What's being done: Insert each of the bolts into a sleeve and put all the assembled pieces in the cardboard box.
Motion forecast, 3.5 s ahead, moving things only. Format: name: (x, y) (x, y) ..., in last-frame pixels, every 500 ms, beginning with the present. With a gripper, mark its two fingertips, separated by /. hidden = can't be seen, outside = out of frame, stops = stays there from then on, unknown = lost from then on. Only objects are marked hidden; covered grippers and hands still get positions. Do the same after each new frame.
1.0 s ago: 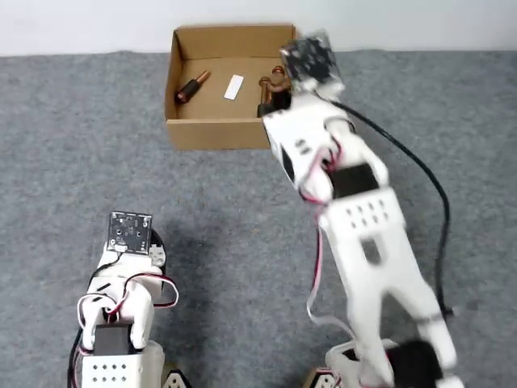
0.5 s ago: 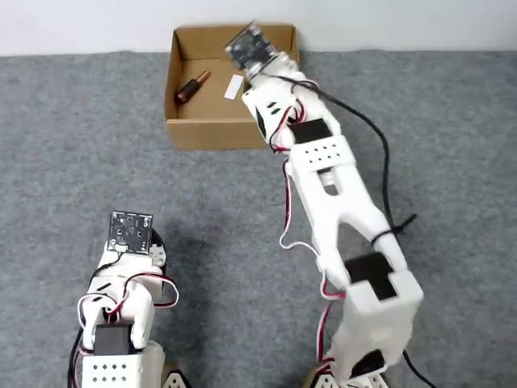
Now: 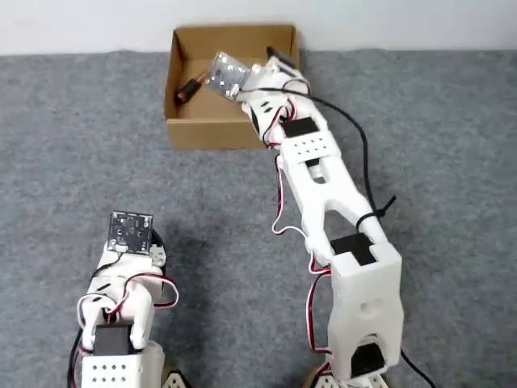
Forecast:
right gripper: (246, 86)/(269, 50) (273, 100)/(296, 72) (300, 113)/(324, 95) (329, 145)/(347, 135) (340, 208)/(353, 204) (339, 257)/(351, 255) (337, 275)/(348, 273) (335, 286)/(346, 285)

